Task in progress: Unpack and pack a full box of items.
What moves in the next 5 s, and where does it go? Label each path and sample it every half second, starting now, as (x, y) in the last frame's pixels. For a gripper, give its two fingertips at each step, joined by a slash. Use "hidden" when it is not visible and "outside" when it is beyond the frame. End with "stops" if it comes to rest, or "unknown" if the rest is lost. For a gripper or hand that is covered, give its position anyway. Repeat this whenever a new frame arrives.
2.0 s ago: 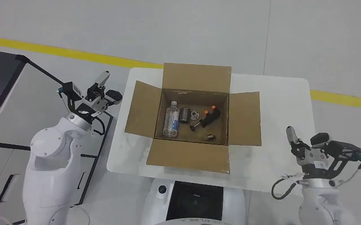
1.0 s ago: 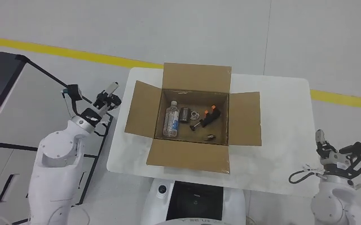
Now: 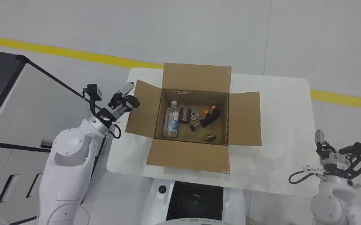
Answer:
robot's left gripper: (136, 99)/(131, 82) (128, 83)/(125, 68) (120, 99)/(119, 87) (135, 107)/(134, 93) (160, 106)/(160, 93) (166, 112)/(167, 99) (183, 122)/(186, 108) (175, 112)/(183, 100) (170, 116)/(184, 106) (176, 115)/(186, 103) (174, 95)/(158, 73)
robot's right gripper: (315, 129)/(350, 147) (315, 129)/(350, 147) (315, 129)/(350, 147) (315, 129)/(350, 147) (315, 129)/(350, 147) (315, 129)/(350, 147) (315, 129)/(350, 147) (315, 129)/(350, 147) (315, 129)/(350, 147) (315, 129)/(350, 147) (268, 125)/(299, 133)

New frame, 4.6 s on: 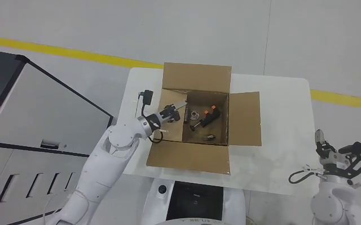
robot's left gripper: (177, 113)/(186, 100) (171, 93)/(152, 72) (164, 99)/(153, 81) (164, 100)/(153, 81) (164, 100)/(153, 81) (164, 100)/(153, 81) (164, 100)/(153, 81) (161, 102)/(148, 83) (151, 133)/(148, 122) (132, 147)/(131, 138) (145, 166)/(149, 158)
robot's right gripper: (315, 129)/(350, 146) (258, 124)/(288, 130) (243, 117)/(270, 117) (213, 120)/(243, 111) (210, 119)/(241, 106) (194, 126)/(220, 108) (191, 124)/(218, 104) (225, 119)/(258, 102) (258, 130)/(287, 120) stops

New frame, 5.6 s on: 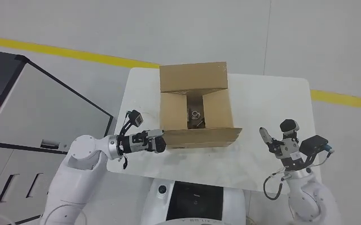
robot's left gripper: (165, 144)/(162, 130) (172, 128)/(172, 115) stops
robot's right gripper: (258, 130)/(287, 120) (258, 130)/(287, 120) (258, 130)/(287, 120) (258, 130)/(287, 120) (267, 79)/(297, 75) (250, 74)/(280, 70) (231, 74)/(258, 68) (224, 73)/(249, 65) (230, 76)/(255, 67) (222, 76)/(247, 64) (220, 88)/(242, 69)

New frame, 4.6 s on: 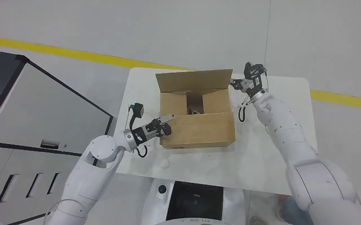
brown cardboard box: (196, 115) (196, 118) (189, 122) (185, 123) (185, 123) (185, 123) (185, 123) (191, 123) (196, 123) (205, 123) (212, 123)
robot's right gripper: (222, 77)/(246, 64) (220, 89)/(241, 70) (213, 95)/(233, 73) (214, 94)/(234, 70) (225, 100)/(245, 76) (224, 111)/(241, 83) (211, 114)/(223, 84) (212, 104)/(212, 103) (226, 108)/(226, 107) (238, 108)/(239, 107) (248, 104)/(248, 103)

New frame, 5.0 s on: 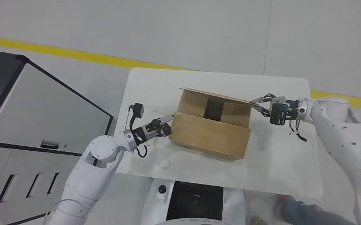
robot's left gripper: (169, 127)/(172, 114) (169, 127)/(172, 114) (169, 127)/(172, 114) (169, 127)/(172, 114) (169, 127)/(172, 114) (169, 127)/(172, 114) (168, 126)/(171, 113) (163, 128)/(167, 115) (175, 136)/(180, 123) (173, 130)/(177, 117) (173, 127)/(176, 114)
robot's right gripper: (248, 104)/(248, 103) (245, 106)/(246, 102) (247, 122)/(252, 87) (267, 103)/(292, 60) (255, 86)/(273, 52) (237, 96)/(246, 67) (219, 112)/(220, 90) (211, 105)/(211, 105) (212, 106)/(212, 106) (213, 97)/(213, 96) (213, 104)/(214, 89)

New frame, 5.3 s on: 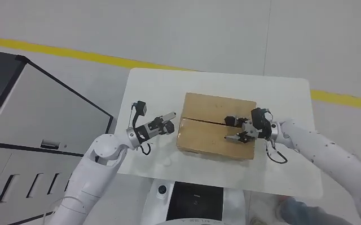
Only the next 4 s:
robot's left gripper: (173, 125)/(175, 112) (172, 123)/(173, 110) (172, 123)/(173, 110) (172, 123)/(173, 110) (172, 123)/(173, 110) (172, 123)/(173, 110) (174, 121)/(175, 111) (176, 116)/(176, 115) (183, 125)/(183, 125)
robot's right gripper: (226, 140)/(225, 119) (227, 141)/(226, 128) (230, 149)/(229, 122) (232, 151)/(230, 121) (232, 151)/(230, 121) (232, 151)/(230, 121) (229, 147)/(228, 123) (232, 124)/(232, 124) (242, 135)/(242, 135)

